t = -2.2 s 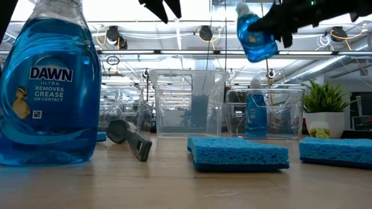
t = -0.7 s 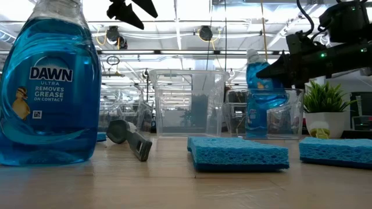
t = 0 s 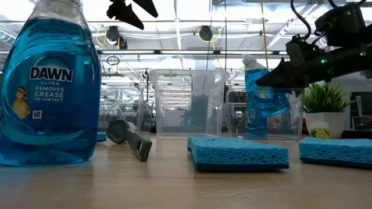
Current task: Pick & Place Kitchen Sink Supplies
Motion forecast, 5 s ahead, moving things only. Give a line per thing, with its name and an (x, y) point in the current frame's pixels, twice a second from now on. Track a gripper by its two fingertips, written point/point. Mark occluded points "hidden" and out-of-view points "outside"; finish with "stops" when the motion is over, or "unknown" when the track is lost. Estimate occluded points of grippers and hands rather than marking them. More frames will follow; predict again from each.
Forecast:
blue Dawn dish soap bottle: (265, 88) (265, 88) (265, 90) (264, 92) (264, 94) (269, 105) (270, 105) (270, 104) (266, 93) (268, 95) (271, 104)
robot's right gripper: (255, 82)/(257, 87) (255, 82)/(257, 87) (254, 81)/(257, 86) (254, 81)/(257, 88) (254, 80)/(257, 88) (254, 81)/(257, 88) (254, 75)/(256, 82) (255, 73)/(256, 79) (251, 62)/(251, 68) (249, 66)/(249, 69) (252, 76)/(253, 79)

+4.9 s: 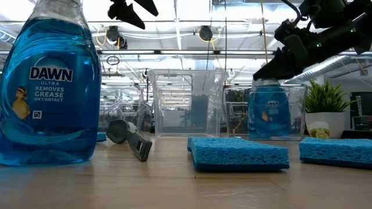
robot's left gripper: (146, 28)/(157, 15) (146, 28)/(157, 15) (146, 28)/(157, 15) (147, 27)/(158, 14) (148, 25)/(158, 12) (148, 23)/(158, 6) (147, 23)/(158, 7) (148, 22)/(157, 10) stops
robot's right gripper: (252, 76)/(253, 79) (252, 75)/(253, 78) (252, 45)/(254, 51) (265, 16)/(263, 24) outside outside outside outside outside outside outside

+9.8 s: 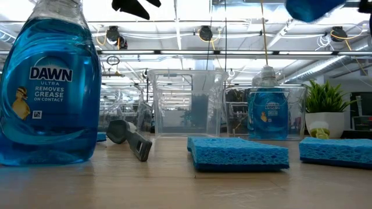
blue Dawn dish soap bottle: (317, 2) (292, 2) (268, 1) (257, 1) (260, 15) (254, 34) (248, 50) (247, 65) (246, 75) (245, 83) (244, 92)
robot's left gripper: (151, 18)/(160, 6) (151, 19)/(160, 6) (151, 19)/(160, 5) (151, 19)/(161, 5) (151, 19)/(161, 5) (151, 19)/(161, 5) (151, 19)/(160, 5) (151, 19)/(160, 5) (151, 20)/(161, 7) (154, 24)/(163, 13) (154, 23)/(163, 15)
robot's right gripper: outside outside outside outside (262, 1)/(267, 11) (249, 25)/(254, 34) (242, 45)/(248, 52) (243, 60)/(250, 66) (242, 68)/(249, 74) (239, 77)/(247, 82) (240, 88)/(247, 92)

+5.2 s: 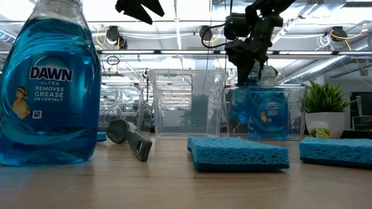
blue Dawn dish soap bottle: (244, 95) (245, 99) (244, 97) (243, 98) (242, 105) (241, 107) stops
robot's left gripper: (154, 23)/(163, 15) (134, 19)/(141, 6) (122, 24)/(128, 10) (122, 24)/(128, 10) (122, 24)/(128, 10) (122, 24)/(128, 10) (122, 24)/(128, 10) (122, 24)/(128, 10) (122, 24)/(128, 10) (122, 25)/(128, 9) (123, 22)/(127, 3)
robot's right gripper: (238, 87)/(246, 92) (241, 92)/(249, 97) (238, 92)/(246, 97) (239, 91)/(246, 97) (238, 90)/(247, 97) (238, 90)/(247, 97) (239, 79)/(248, 86) (237, 60)/(245, 69) (242, 21)/(247, 34) outside/(258, 14) outside

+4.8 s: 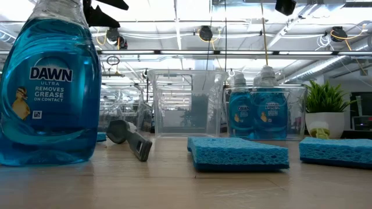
robot's left gripper: (122, 24)/(128, 8) (122, 21)/(125, 2) (122, 22)/(125, 2) (122, 21)/(125, 2) (122, 21)/(125, 1) (124, 18)/outside (126, 11)/outside outside (107, 3)/outside outside (16, 6)/outside
robot's right gripper: outside outside outside outside outside/(323, 5) outside/(325, 2) outside outside outside outside/(307, 8) outside/(307, 8)

